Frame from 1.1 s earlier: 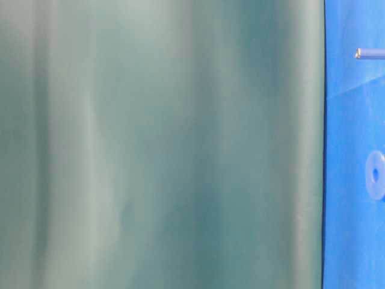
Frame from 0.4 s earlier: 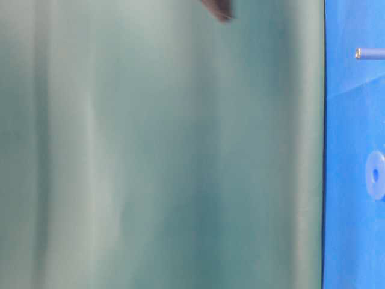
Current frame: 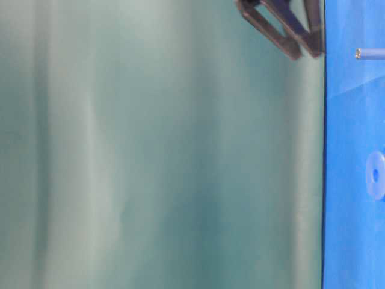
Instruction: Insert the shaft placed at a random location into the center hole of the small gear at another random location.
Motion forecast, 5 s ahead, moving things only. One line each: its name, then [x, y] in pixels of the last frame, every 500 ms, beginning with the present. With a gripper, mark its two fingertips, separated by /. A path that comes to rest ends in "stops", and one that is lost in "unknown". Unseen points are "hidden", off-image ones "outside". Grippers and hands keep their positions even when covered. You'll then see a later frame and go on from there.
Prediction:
metal shaft: [381, 54] [381, 54] [381, 54] [366, 54] [336, 57] [323, 90] [324, 164] [327, 173] [349, 173] [342, 174] [324, 176]
black robot gripper: [318, 56]/[297, 58] [378, 64]/[350, 62] [362, 66]/[352, 66] [346, 68]/[340, 68] [315, 71]/[310, 72] [302, 104]/[298, 104] [303, 178]/[299, 178] [306, 186]/[302, 187] [328, 190]/[324, 191] [321, 189]/[316, 190] [304, 190]/[300, 191]

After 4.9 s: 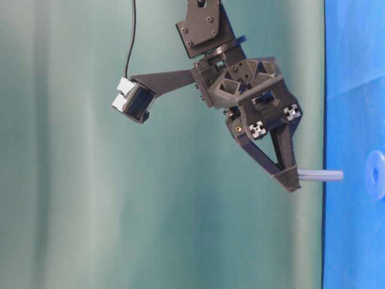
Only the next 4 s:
metal shaft: [317, 175] [352, 177] [369, 176] [384, 176] [384, 176] stops
black robot gripper: [296, 190]/[292, 190] [333, 193]/[329, 193] [353, 191]/[348, 192] [372, 190]/[367, 191] [373, 191]/[368, 192] [368, 198]/[363, 195] [300, 188]/[295, 186] [280, 150]/[271, 150] [281, 88]/[268, 89]

